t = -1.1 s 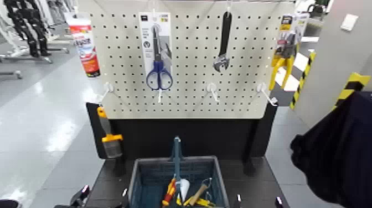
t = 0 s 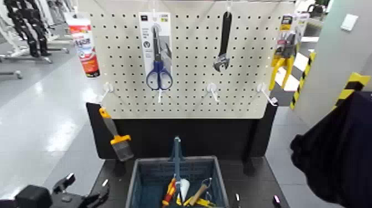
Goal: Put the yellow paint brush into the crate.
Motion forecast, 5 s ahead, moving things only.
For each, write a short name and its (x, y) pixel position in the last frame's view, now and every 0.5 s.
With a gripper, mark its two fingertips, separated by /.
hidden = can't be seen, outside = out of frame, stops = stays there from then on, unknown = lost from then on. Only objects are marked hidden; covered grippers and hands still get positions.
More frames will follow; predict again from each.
yellow paint brush: (118, 138) (114, 137) (116, 140) (110, 137) (112, 140) (115, 138) (108, 138) (114, 139) (113, 138) stops
robot's left gripper: (74, 178)/(108, 184) (64, 161)/(95, 170) (62, 147)/(88, 157) (72, 138)/(93, 150) (86, 131)/(104, 143) (92, 125)/(109, 137) (101, 124)/(116, 135) (109, 125)/(116, 129) (113, 126)/(115, 127) stops

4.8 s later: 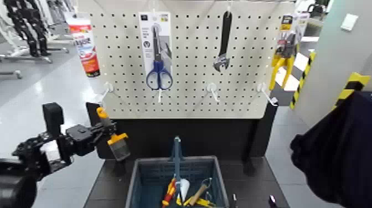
yellow paint brush: (115, 138) (117, 135) (123, 129) (136, 129) (144, 143) (154, 161) (160, 172) (164, 180) (167, 184) (161, 184) (159, 186)
robot's left gripper: (113, 124)/(115, 125) (115, 121)/(116, 122) (120, 116)/(121, 117) (131, 115)/(133, 116) (138, 129)/(140, 130) (148, 148)/(149, 149) (162, 162)/(163, 163) (170, 168)/(174, 169) (162, 162)/(174, 169) (142, 146)/(161, 155) (117, 145)/(145, 155)

